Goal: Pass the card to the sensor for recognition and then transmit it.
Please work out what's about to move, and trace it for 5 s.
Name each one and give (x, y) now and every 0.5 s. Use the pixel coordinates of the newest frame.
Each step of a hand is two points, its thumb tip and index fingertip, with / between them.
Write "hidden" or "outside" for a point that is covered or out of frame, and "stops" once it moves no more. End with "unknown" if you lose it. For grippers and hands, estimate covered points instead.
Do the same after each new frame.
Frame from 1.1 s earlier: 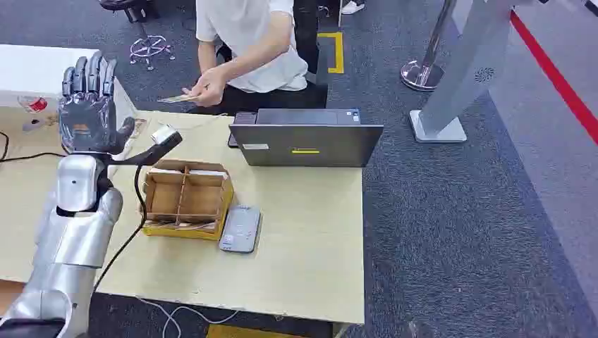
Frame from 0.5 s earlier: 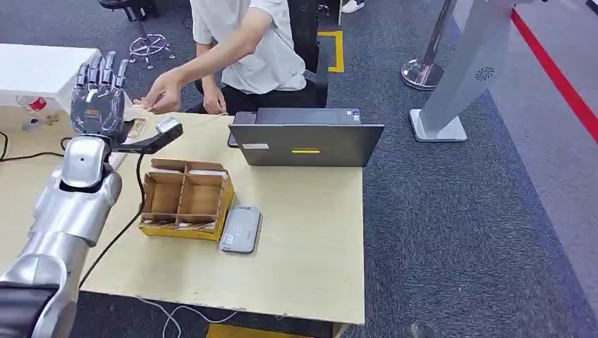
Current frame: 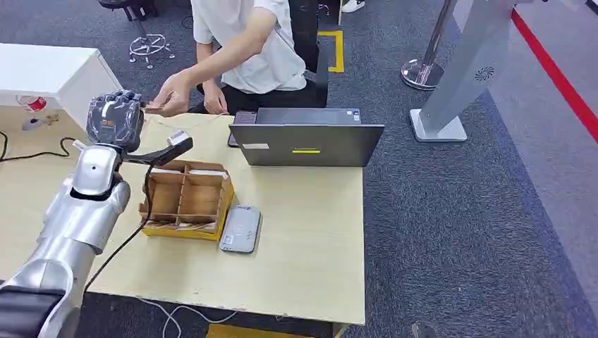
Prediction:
yellow printed card: (145, 108) (177, 120) (255, 186) (250, 212) (239, 217) (225, 191) (164, 118) (154, 110) (174, 133) (187, 146) (187, 146)
robot hand: (139, 112)/(141, 99) (181, 129)/(187, 120) (253, 188)/(259, 177) (251, 213)/(258, 203) (240, 218)/(245, 207) (230, 193)/(235, 182) (164, 120)/(165, 107) (144, 118)/(142, 86) (176, 162)/(178, 116) (210, 228)/(220, 179) (204, 248)/(214, 199)
human hand on the right: (152, 105)/(154, 111) (166, 102)/(170, 109) (182, 29)/(181, 31) (224, 1)/(227, 0) outside (216, 3)/(213, 0) (182, 65)/(166, 82) (166, 97)/(160, 110) (181, 116)/(182, 126) (258, 109)/(262, 118) (306, 100)/(313, 109)

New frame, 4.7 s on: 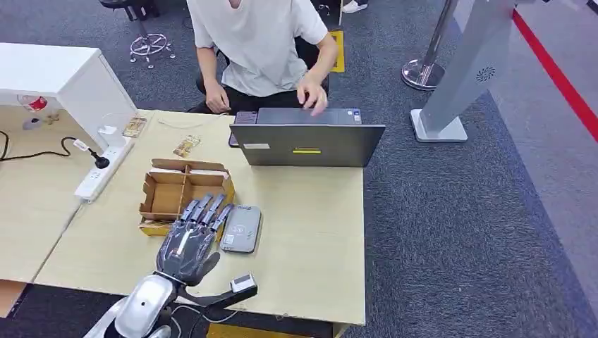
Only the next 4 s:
yellow printed card: hidden (193, 225) (193, 225) (193, 226) (194, 225) (194, 212) (191, 190) (186, 170) (181, 150)
robot hand: (218, 255)/(231, 206) (195, 243)/(203, 193) (185, 245)/(192, 196) (183, 235)/(188, 210) (182, 229)/(185, 215) (184, 216)/(184, 203) (192, 208)/(186, 190) (201, 210)/(189, 183) (211, 211)/(191, 175)
human hand on the right: (301, 101)/(306, 108) (310, 99)/(319, 110) (307, 98)/(314, 110) (305, 99)/(311, 111) (282, 98)/(287, 109) (235, 112)/(231, 124) (208, 125)/(201, 136) (199, 130)/(196, 139) (189, 134)/(190, 142)

